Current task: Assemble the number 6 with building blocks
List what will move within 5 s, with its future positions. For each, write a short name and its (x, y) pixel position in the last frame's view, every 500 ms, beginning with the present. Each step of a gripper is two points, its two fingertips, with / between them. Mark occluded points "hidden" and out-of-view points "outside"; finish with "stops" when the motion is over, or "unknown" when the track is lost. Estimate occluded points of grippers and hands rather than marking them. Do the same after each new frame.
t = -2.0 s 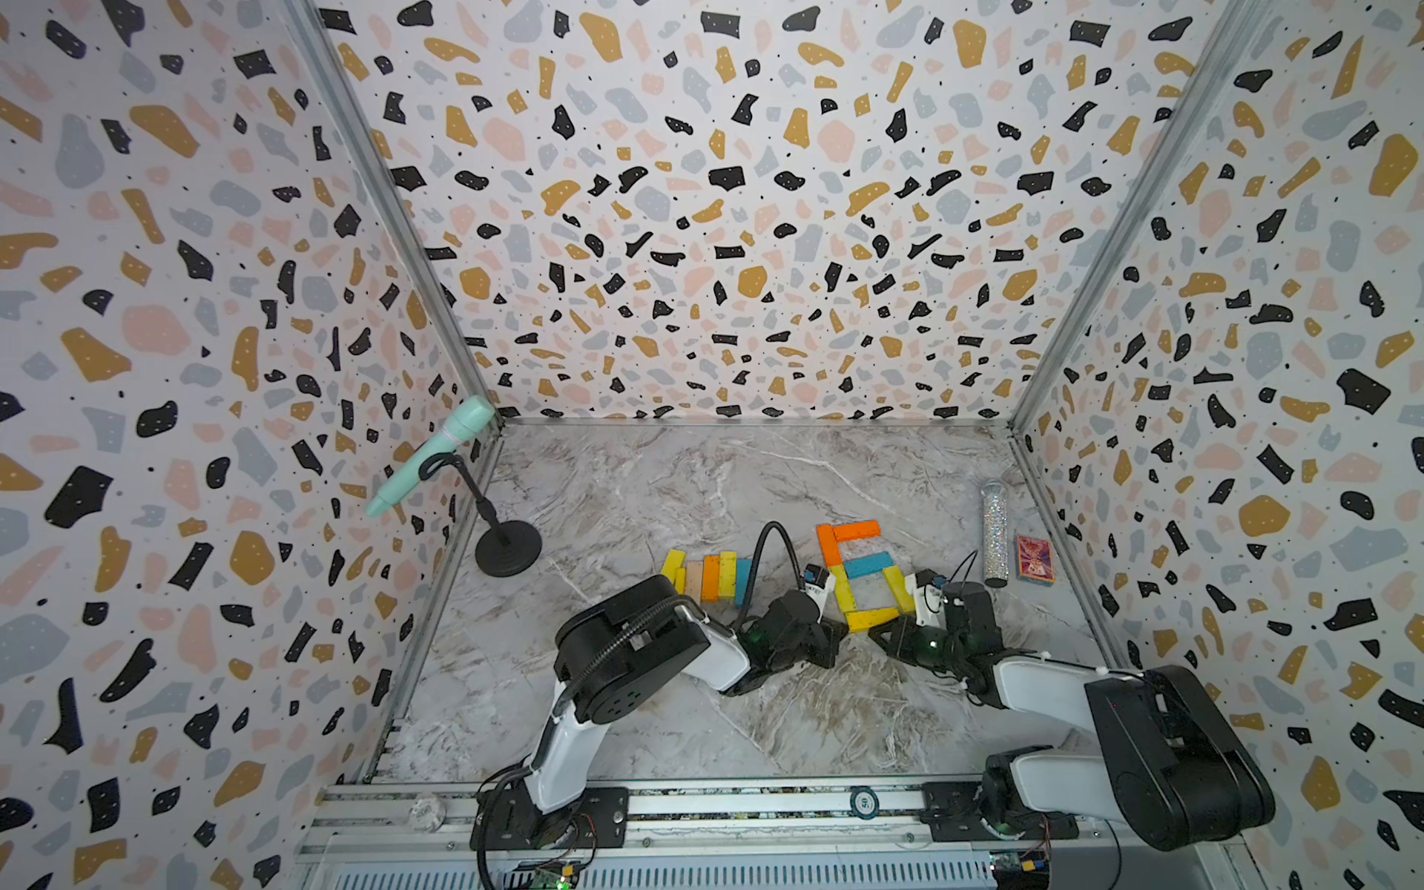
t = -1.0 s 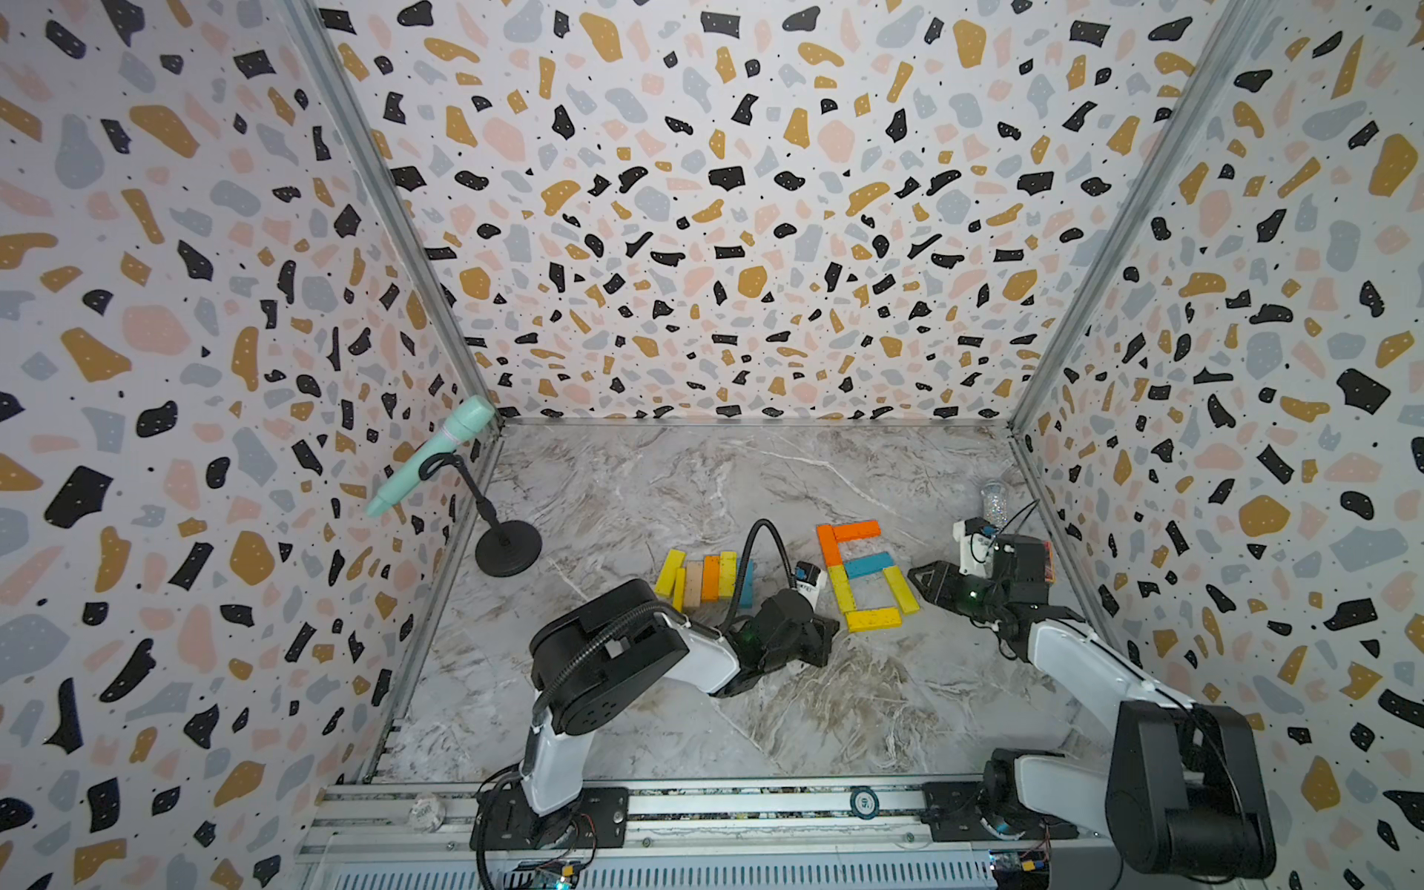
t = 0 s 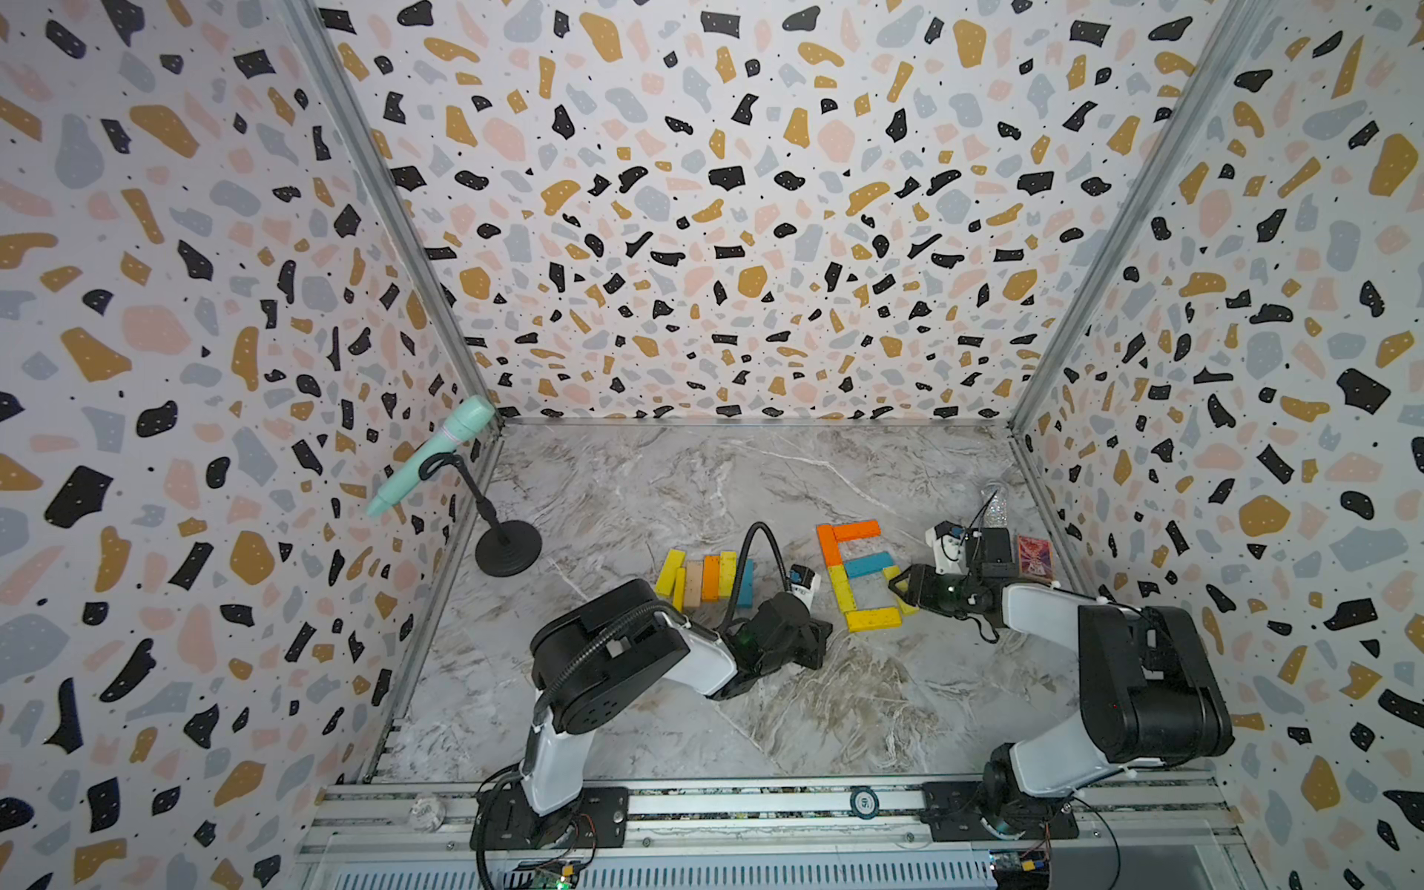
left gripper: (830, 623)/(830, 632) (833, 625)/(833, 634) (835, 625)/(835, 634) (836, 625)/(836, 634) (834, 625)/(834, 634) (834, 625)/(834, 634) (834, 625)/(834, 634) (831, 618)/(831, 627) (830, 611)/(830, 620) (830, 602)/(831, 611) (830, 594)/(832, 603)
right gripper: (888, 581)/(890, 587) (884, 592)/(886, 598) (880, 615)/(882, 621) (876, 636)/(878, 643) (870, 629)/(872, 636) (870, 623)/(872, 630) (869, 617)/(871, 626) (891, 602)/(894, 611) (896, 588)/(898, 596) (892, 575)/(894, 583) (888, 563)/(890, 570)

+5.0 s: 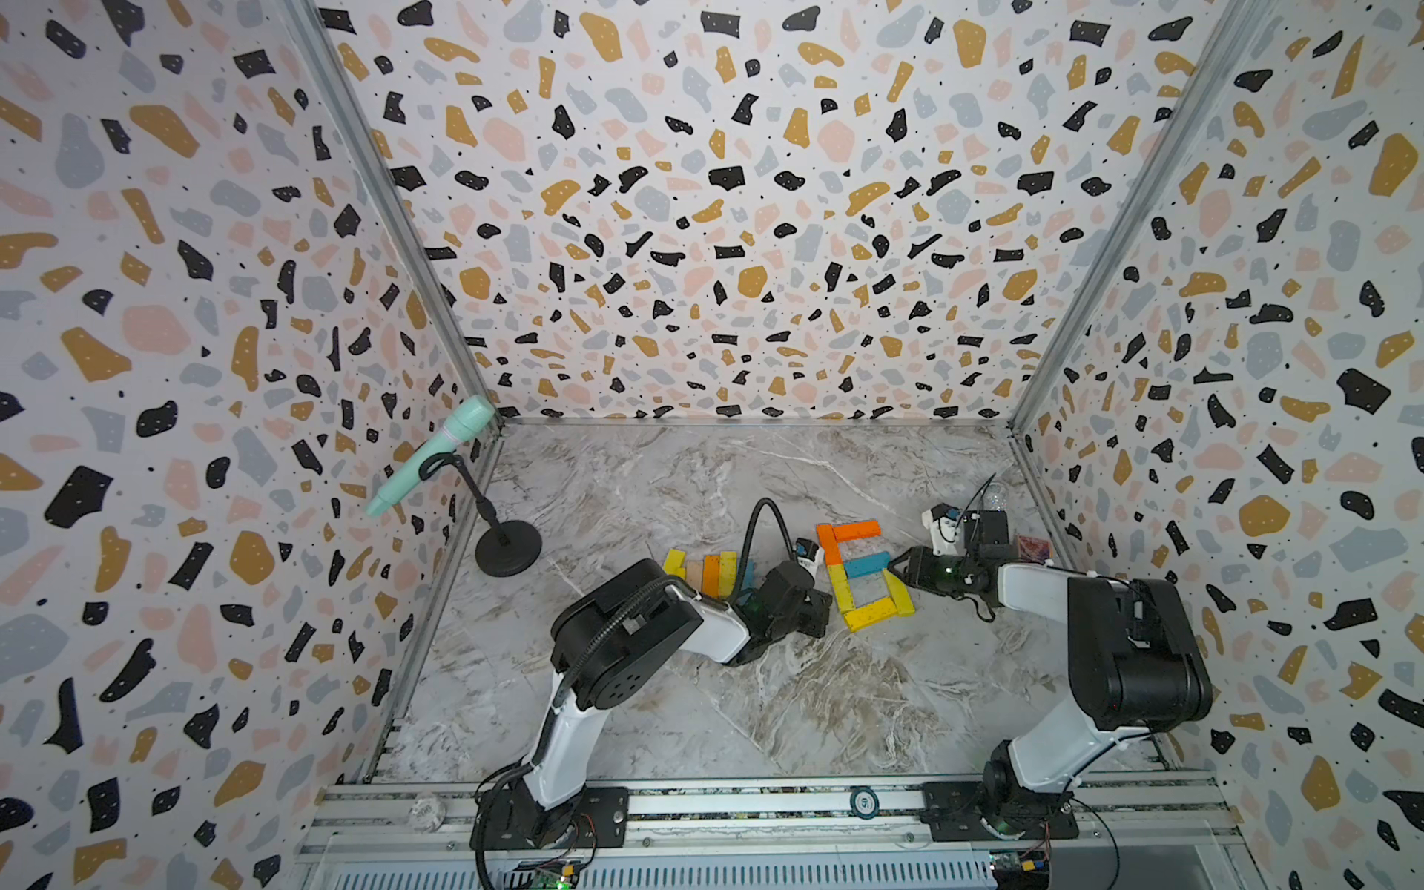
left gripper: (830, 594)/(832, 603) (830, 594)/(832, 603) (817, 583)/(819, 592) (819, 582)/(821, 591) (813, 589)/(813, 598) (812, 590)/(812, 599) (812, 590)/(812, 599) (811, 591)/(811, 600) (814, 584)/(814, 593) (820, 567)/(822, 576) (809, 538)/(809, 547)
right gripper: (888, 563)/(890, 570) (881, 565)/(883, 572) (881, 538)/(883, 545) (873, 561)/(875, 568) (866, 620)/(869, 628) (860, 634)/(862, 642) (855, 635)/(857, 642) (850, 629)/(852, 637) (855, 602)/(857, 611) (869, 555)/(871, 563) (853, 536)/(855, 545)

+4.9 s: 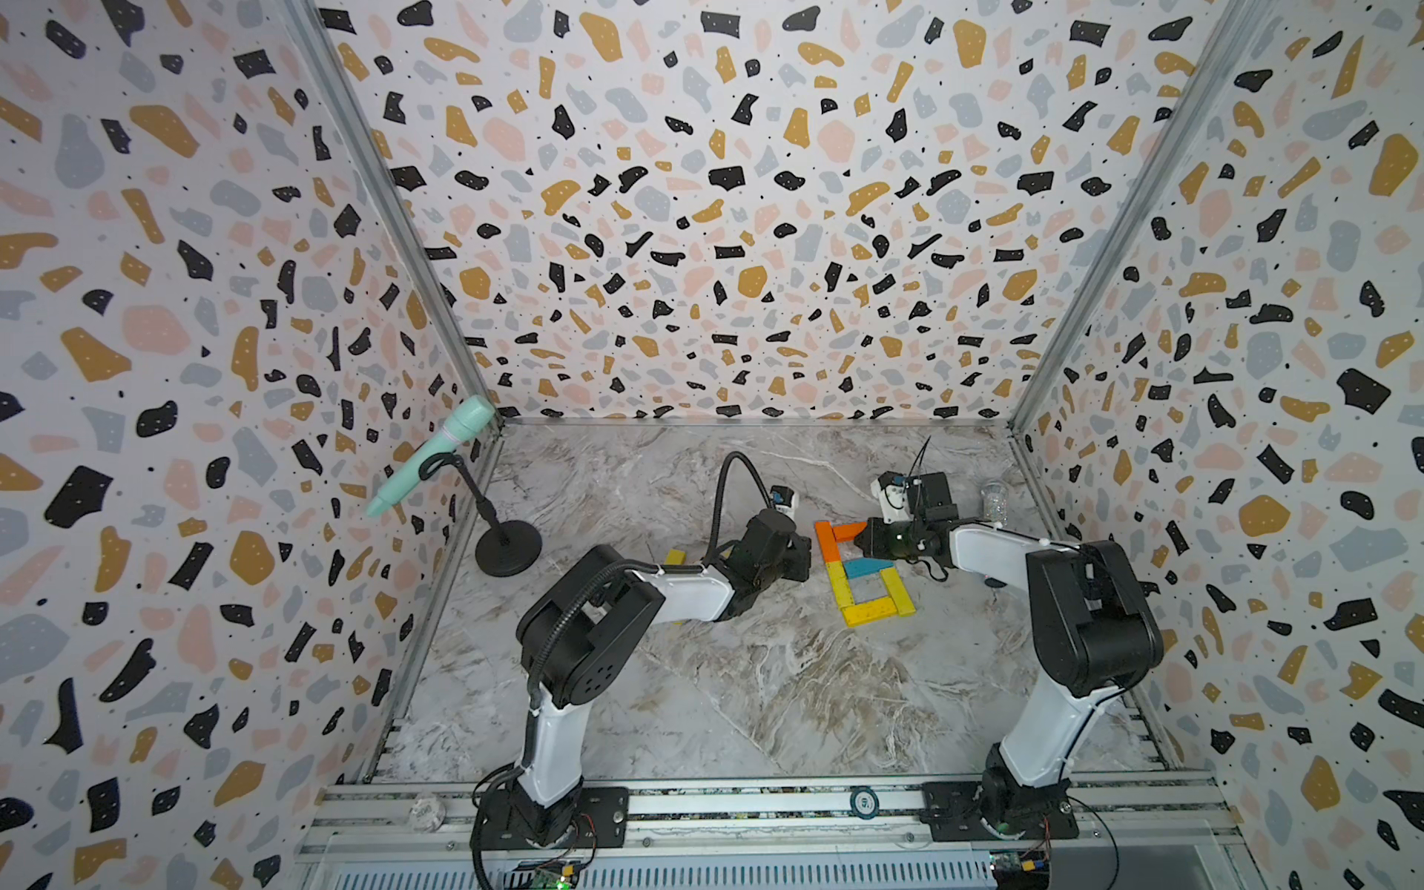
right gripper: (854, 536)/(857, 545) (850, 536)/(852, 545) (848, 536)/(850, 545) (852, 533)/(855, 542) (861, 532)/(863, 541) (877, 532)/(879, 538) (874, 530)/(877, 536) (874, 525)/(877, 534) (876, 510)/(879, 517) stops

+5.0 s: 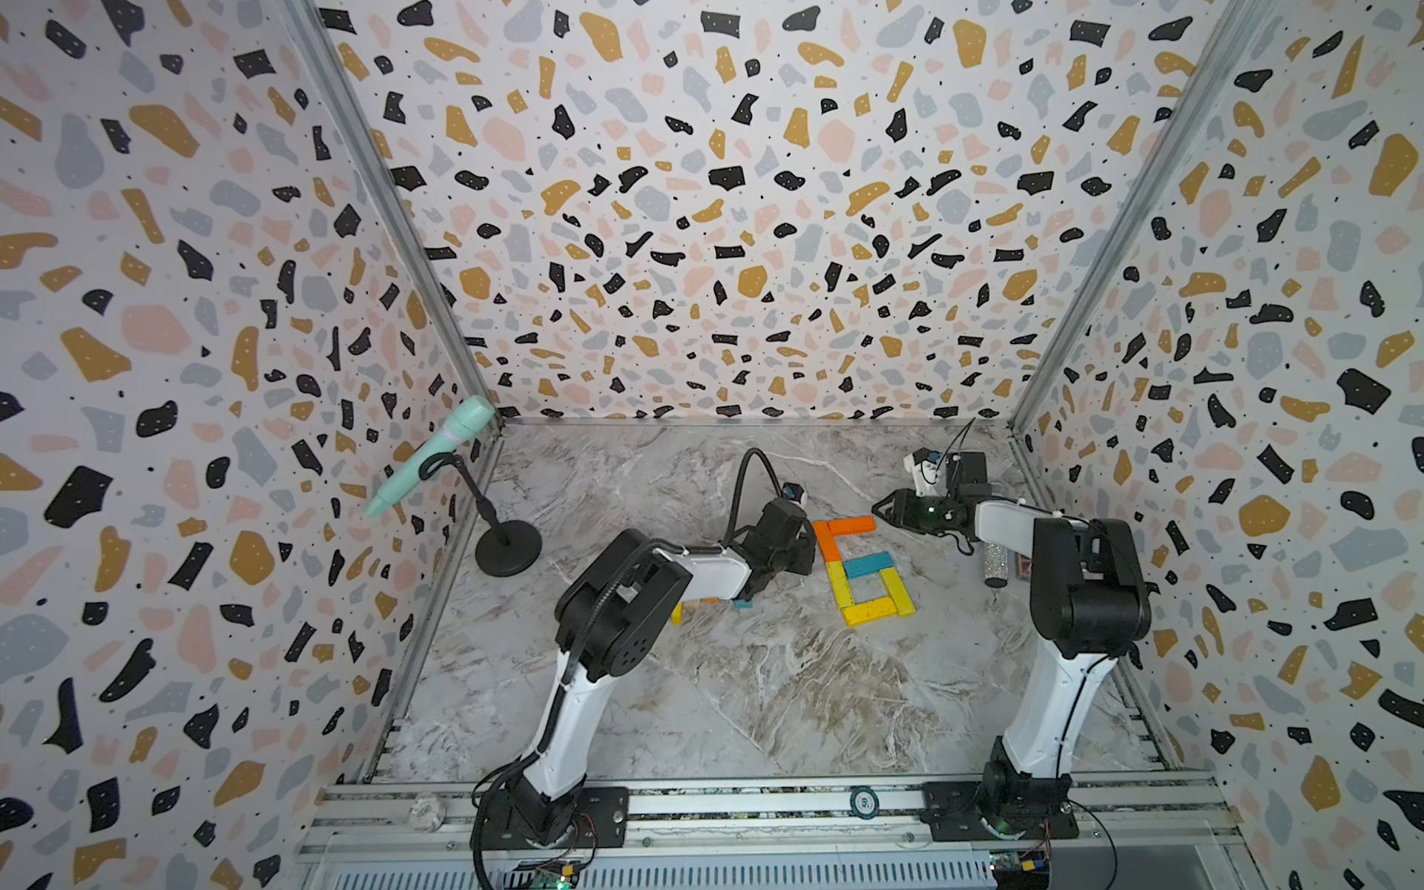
blue block: (743, 578) (743, 578) (744, 578) (753, 577) (758, 577) (724, 581) (731, 549) stops
yellow block: (679, 594) (679, 594) (679, 594) (679, 594) (677, 595) (658, 612) stops
yellow block: hidden hidden (728, 574) (729, 569) (727, 566) (694, 581) stops
light orange block: (710, 578) (710, 578) (710, 578) (710, 578) (708, 580) (681, 594) stops
tan wooden block: (694, 581) (694, 581) (694, 581) (694, 581) (693, 582) (670, 603) stops
left gripper: (812, 532)/(814, 541) (740, 519)/(745, 544) (672, 507)/(680, 548) (665, 510)/(674, 551) stops
right gripper: (872, 505)/(874, 512) (802, 556)/(810, 569) (737, 602)/(750, 622) (740, 585)/(755, 604) (740, 570)/(756, 588) (704, 570)/(720, 590) (721, 545)/(738, 565) (727, 539)/(744, 557) (722, 552)/(738, 568) (719, 562)/(733, 579) (719, 561)/(732, 579)

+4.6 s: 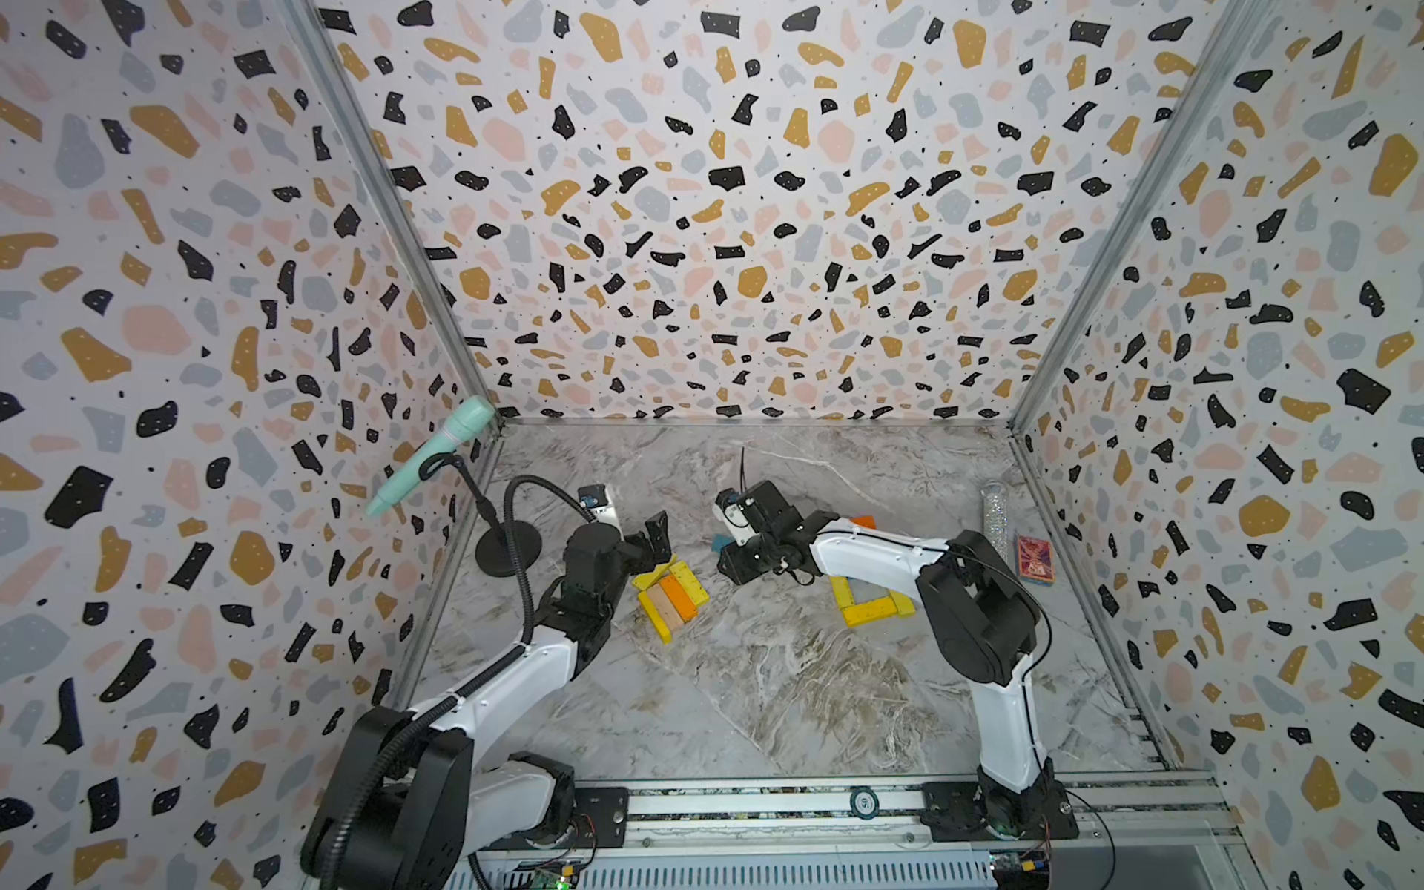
yellow block: (654, 614) (654, 614) (654, 614) (654, 614) (654, 614) hidden hidden (652, 605) (718, 568) (716, 573) (708, 580)
left gripper: (663, 512)/(670, 556) (663, 511)/(669, 555) (663, 510)/(668, 555) (657, 509)/(664, 554) (627, 507)/(645, 554) (581, 514)/(605, 556) (572, 512)/(596, 554) (572, 512)/(596, 554) (576, 512)/(600, 554) (584, 513)/(605, 556) (592, 515)/(609, 557)
right gripper: (719, 563)/(732, 581) (719, 561)/(732, 578) (720, 558)/(732, 576) (714, 563)/(726, 581) (679, 599)/(694, 619) (643, 616)/(661, 636) (627, 623)/(647, 647) (650, 617)/(668, 641) (714, 575)/(730, 593) (711, 575)/(726, 594) (702, 579)/(717, 598)

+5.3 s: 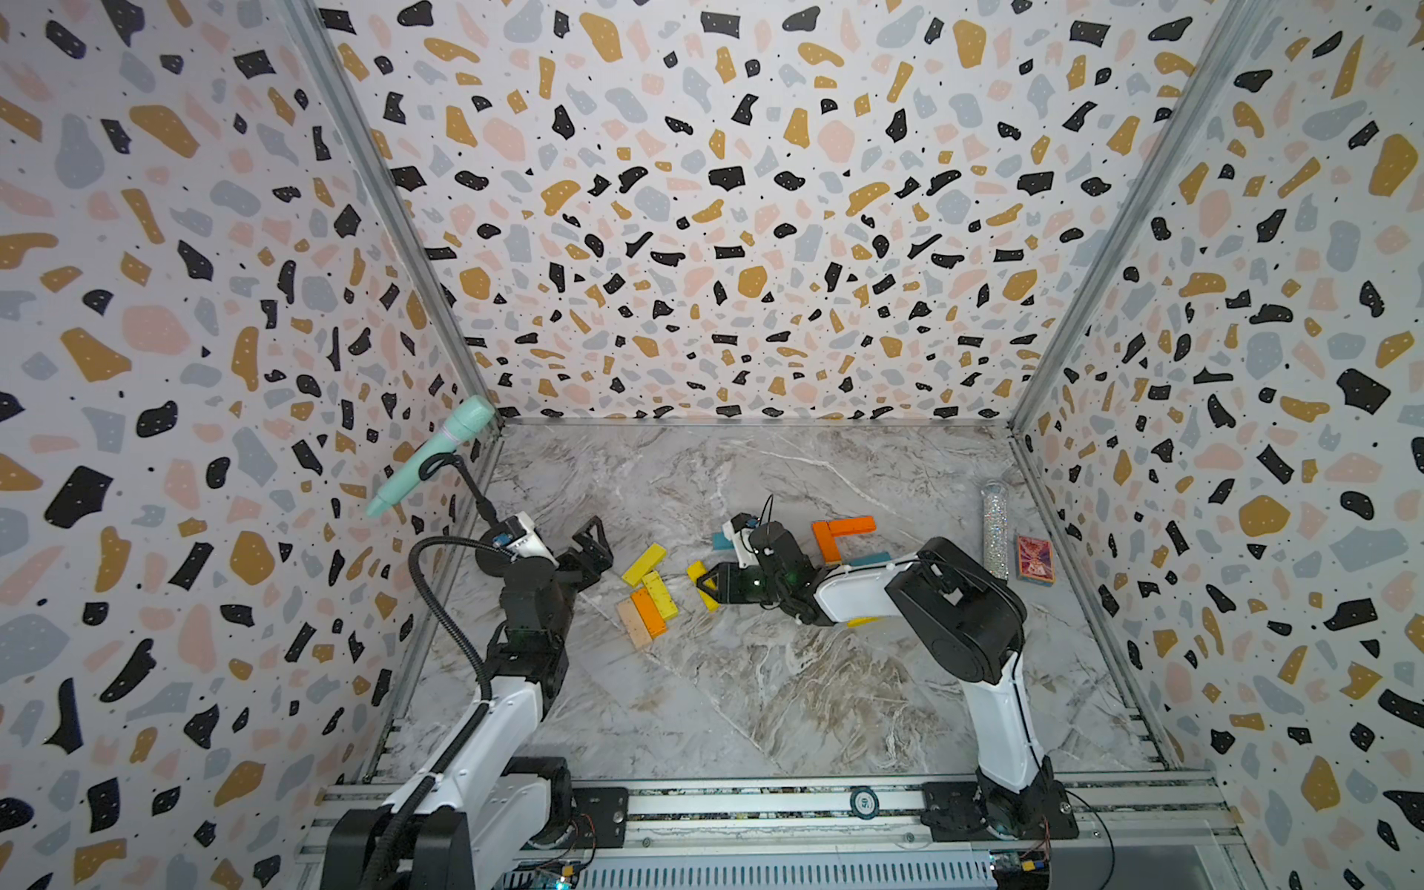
yellow block: (703, 585) (708, 585) (708, 585) (705, 581) (702, 575) (701, 570) (700, 569) (699, 564) stops
left gripper: (596, 516)/(612, 558) (614, 514)/(619, 556) (661, 558)/(668, 594) (672, 563)/(680, 594) (680, 562)/(688, 591) (682, 558)/(688, 586) (683, 559)/(688, 588) (683, 560)/(688, 590) (683, 553)/(688, 583) (685, 543)/(689, 570) (687, 538)/(691, 566)
right gripper: (696, 581)/(712, 601) (703, 576)/(721, 596) (728, 599)/(743, 619) (709, 601)/(726, 620) (705, 602)/(723, 621) (711, 606)/(729, 626) (704, 606)/(724, 626) (702, 589)/(722, 609) (716, 569)/(736, 591) (759, 538)/(775, 563) (763, 530)/(775, 554)

